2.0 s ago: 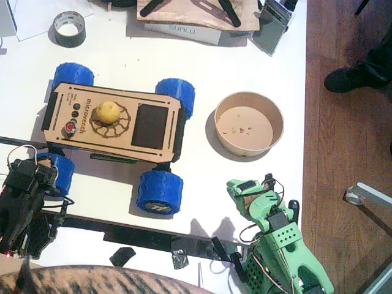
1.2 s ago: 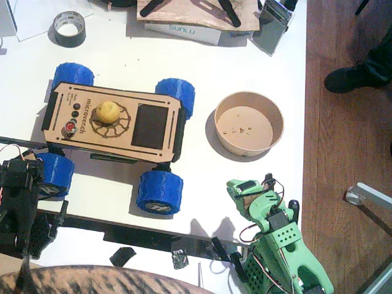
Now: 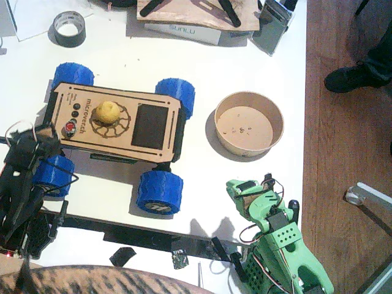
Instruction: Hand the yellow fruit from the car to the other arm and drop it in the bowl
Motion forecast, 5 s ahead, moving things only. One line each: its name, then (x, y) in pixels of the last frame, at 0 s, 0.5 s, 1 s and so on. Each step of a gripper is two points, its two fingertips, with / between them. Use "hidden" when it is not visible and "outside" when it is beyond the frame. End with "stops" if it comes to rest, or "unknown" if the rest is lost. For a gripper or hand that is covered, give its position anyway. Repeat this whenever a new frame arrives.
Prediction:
yellow fruit: (108, 112) (108, 112) (108, 112) (108, 112) (108, 112) (108, 112) (108, 112) (108, 112) (108, 112) (107, 111) (125, 133)
left gripper: (50, 125)/(55, 132) (60, 103)/(68, 124) (67, 87)/(79, 117) (76, 76)/(91, 112) (86, 76)/(99, 113) (96, 81)/(104, 118) (102, 83)/(107, 121) (110, 92)/(110, 121) (111, 101)/(109, 121) (109, 99)/(107, 120) (124, 122)/(123, 145)

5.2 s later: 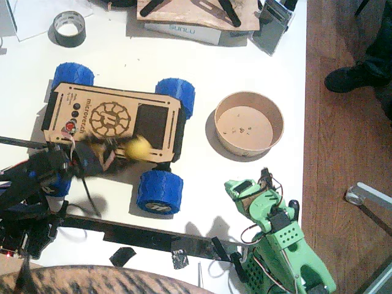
yellow fruit: (137, 148) (144, 175) (151, 202) (155, 213) (156, 213) (157, 213) (157, 213) (156, 213) (156, 213) (155, 213) (153, 214)
left gripper: (134, 138)/(135, 161) (142, 164)/(143, 187) (150, 189)/(151, 212) (154, 199)/(154, 222) stops
right gripper: (225, 184)/(229, 190) (208, 202)/(222, 198) (191, 221)/(214, 206) (180, 225)/(207, 206) (175, 220)/(199, 202) (170, 216)/(192, 197) (166, 211)/(188, 194) (162, 207)/(185, 191) (157, 202)/(181, 189) (145, 200)/(169, 190) (138, 205)/(161, 197)

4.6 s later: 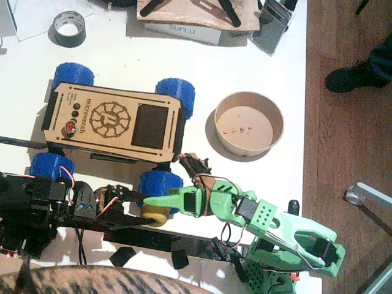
yellow fruit: (155, 213) (152, 215) (150, 216) (149, 216) (150, 215) (152, 211) (159, 203) (169, 189) (196, 149) (221, 117) (232, 109)
left gripper: (154, 199)/(156, 221) (154, 201)/(154, 222) (153, 202)/(153, 223) (153, 202)/(153, 223) (152, 197)/(152, 223) (149, 188)/(151, 222) (148, 185)/(150, 223) (139, 178)/(143, 217) (102, 149)/(105, 180) (66, 126)/(71, 148) (47, 131)/(62, 144)
right gripper: (143, 201)/(167, 191) (136, 207)/(160, 199) (130, 211)/(154, 205) (128, 212)/(151, 208) (131, 211)/(150, 209) (135, 208)/(151, 207) (141, 200)/(156, 201) (153, 183)/(165, 187) (187, 143)/(195, 152) (217, 112)/(222, 123) (231, 103)/(233, 115)

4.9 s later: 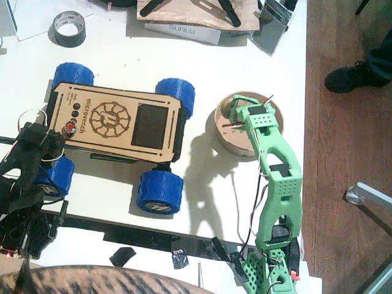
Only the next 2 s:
yellow fruit: (231, 108) (238, 111) (242, 114) (240, 123) (242, 130)
left gripper: (48, 129)/(63, 142) (43, 138)/(56, 151) (41, 146)/(50, 159) (47, 147)/(50, 165) (47, 145)/(50, 164)
right gripper: (229, 102)/(232, 115) (236, 105)/(238, 117) (243, 105)/(243, 119) (243, 103)/(240, 122) (231, 120)/(229, 132)

